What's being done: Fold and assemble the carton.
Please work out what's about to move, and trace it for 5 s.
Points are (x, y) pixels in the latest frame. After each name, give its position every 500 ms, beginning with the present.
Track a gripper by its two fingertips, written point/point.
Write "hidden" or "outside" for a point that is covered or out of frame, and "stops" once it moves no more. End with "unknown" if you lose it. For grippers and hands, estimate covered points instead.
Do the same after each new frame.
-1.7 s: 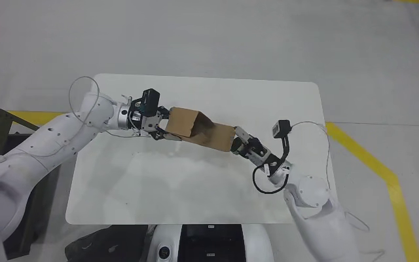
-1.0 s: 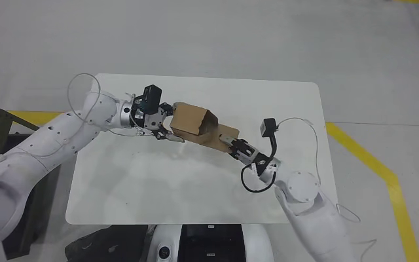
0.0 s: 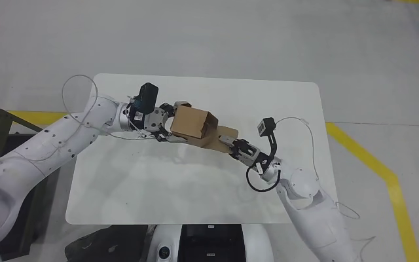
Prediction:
robot's left gripper: (191, 106)/(185, 146) (190, 106)/(185, 141) (186, 103)/(183, 135) (186, 103)/(183, 135) (189, 111)/(185, 142) (187, 110)/(183, 140) stops
robot's right gripper: (219, 136)/(219, 136) (226, 130)/(225, 131) (256, 123)/(242, 136) (228, 128)/(228, 128) (219, 125)/(219, 126) (225, 123)/(225, 123) (253, 112)/(248, 117) (231, 118)/(231, 121) (209, 122)/(209, 122) (196, 122)/(196, 122) (198, 122)/(198, 122)

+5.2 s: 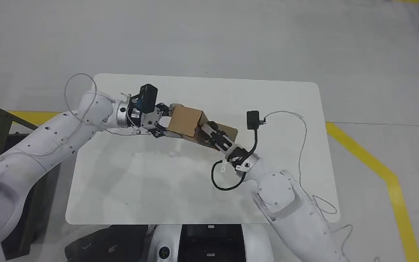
brown cardboard carton: (198, 128) (198, 127) (198, 127) (197, 127) (192, 125) (188, 124) stops
robot's right gripper: (202, 125)/(202, 125) (189, 125)/(190, 125) (232, 124)/(232, 124) (233, 131)/(233, 131) (215, 130)/(215, 130) (205, 127)/(206, 130) (202, 127)/(206, 130) (199, 128)/(203, 131) (202, 126)/(204, 128) (197, 126)/(199, 128) (195, 128)/(196, 129)

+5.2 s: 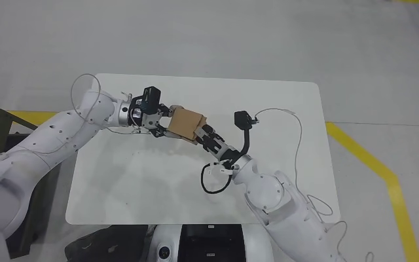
brown cardboard carton: (187, 125) (188, 125) (188, 125) (186, 124) (183, 123) (194, 126) (199, 126) (196, 129) (192, 132) stops
robot's left gripper: (184, 111)/(181, 138) (185, 111)/(181, 139) (185, 111)/(181, 139) (186, 112)/(182, 139) (179, 109)/(176, 136) (191, 112)/(187, 138) (192, 111)/(191, 139) (185, 95)/(185, 131) (163, 74)/(163, 118) (150, 79)/(150, 128) (145, 79)/(146, 130)
robot's right gripper: (195, 129)/(197, 129) (193, 125)/(203, 130) (203, 120)/(210, 125) (188, 120)/(196, 124) (207, 117)/(219, 128) (218, 122)/(228, 134) (227, 124)/(234, 137) (228, 128)/(237, 137) (232, 129)/(254, 128) (262, 117)/(288, 116) (267, 113)/(294, 112)

